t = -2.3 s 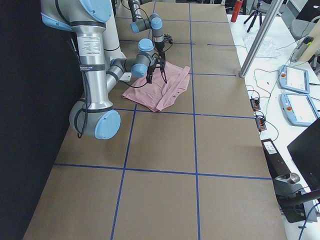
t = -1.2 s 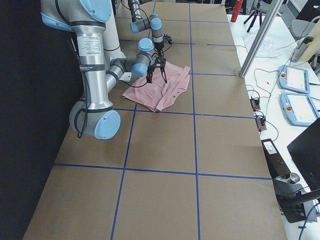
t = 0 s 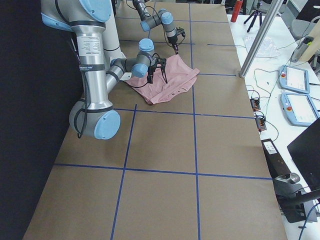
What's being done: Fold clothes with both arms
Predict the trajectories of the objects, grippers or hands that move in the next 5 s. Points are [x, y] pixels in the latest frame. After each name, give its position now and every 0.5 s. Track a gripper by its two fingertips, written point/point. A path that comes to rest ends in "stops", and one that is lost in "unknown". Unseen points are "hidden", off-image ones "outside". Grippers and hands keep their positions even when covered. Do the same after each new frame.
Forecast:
pink shirt: [165, 80] [175, 77] [182, 74] [185, 74] stops
robot's left gripper: [176, 55]/[176, 55] [192, 55]/[192, 55] [206, 57]/[206, 57] [213, 59]/[214, 59] [211, 57]/[213, 59] [194, 47]/[197, 49] [170, 48]/[175, 52] [155, 53]/[160, 58] [154, 55]/[159, 60] [155, 57]/[159, 60] [157, 59]/[157, 59]
robot's right gripper: [153, 72]/[151, 83] [155, 73]/[152, 83] [156, 73]/[154, 83] [158, 73]/[155, 83] [160, 72]/[157, 83] stops

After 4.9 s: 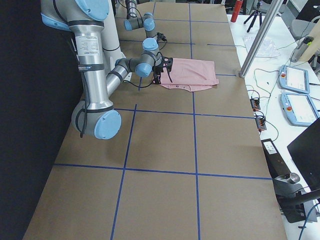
robot's right gripper: [162, 73]/[160, 84] [162, 73]/[160, 84] [164, 75]/[160, 85] [166, 77]/[160, 84] [161, 78]/[154, 84] [160, 77]/[153, 84] [160, 79]/[154, 85] [159, 81]/[155, 85] [158, 82]/[157, 84] [159, 80]/[159, 80] [159, 77]/[159, 77]

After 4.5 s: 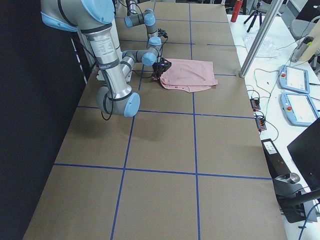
pink shirt: [186, 74] [186, 74] [179, 73] [173, 73] [175, 75] [178, 75] [183, 76] [190, 78] stops
robot's left gripper: [158, 56]/[158, 56] [157, 54]/[157, 54] [151, 50]/[151, 50] [144, 48]/[144, 48] [156, 50]/[156, 50] [164, 50]/[164, 50] [184, 53]/[184, 53] [198, 47]/[202, 49] [200, 44]/[205, 47] [203, 35]/[207, 38] [202, 31]/[205, 34]
robot's right gripper: [159, 80]/[159, 80] [159, 77]/[159, 77] [151, 73]/[151, 74] [146, 71]/[145, 72] [156, 74]/[156, 74] [166, 74]/[166, 74] [190, 77]/[190, 77] [204, 80]/[201, 83] [214, 76]/[209, 85] [215, 77]/[212, 85] [203, 70]/[201, 78]

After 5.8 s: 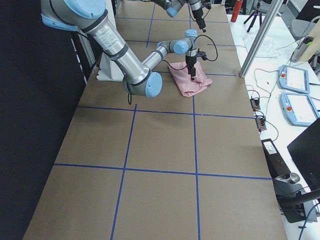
robot's left gripper: [201, 30]/[204, 33] [200, 30]/[204, 33] [200, 30]/[203, 33] [200, 30]/[204, 33] [200, 28]/[203, 30] [199, 14]/[200, 17] outside/[194, 3] outside outside stops
robot's right gripper: [189, 74]/[192, 80] [189, 78]/[193, 83] [195, 83]/[199, 88] [213, 86]/[217, 92] [222, 96]/[227, 105] [218, 127]/[225, 141] [208, 148]/[214, 166] [202, 152]/[205, 172] [195, 157]/[198, 177] [188, 163]/[189, 183] [192, 158]/[191, 176]

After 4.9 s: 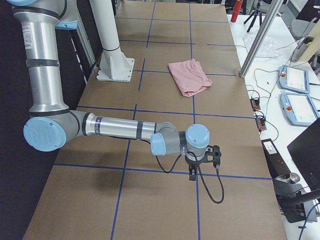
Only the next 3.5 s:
robot's right gripper: [192, 159]/[192, 176] [189, 157]/[189, 174] [189, 151]/[189, 168] [184, 148]/[184, 166] [178, 157]/[179, 176] [176, 159]/[177, 177] stops

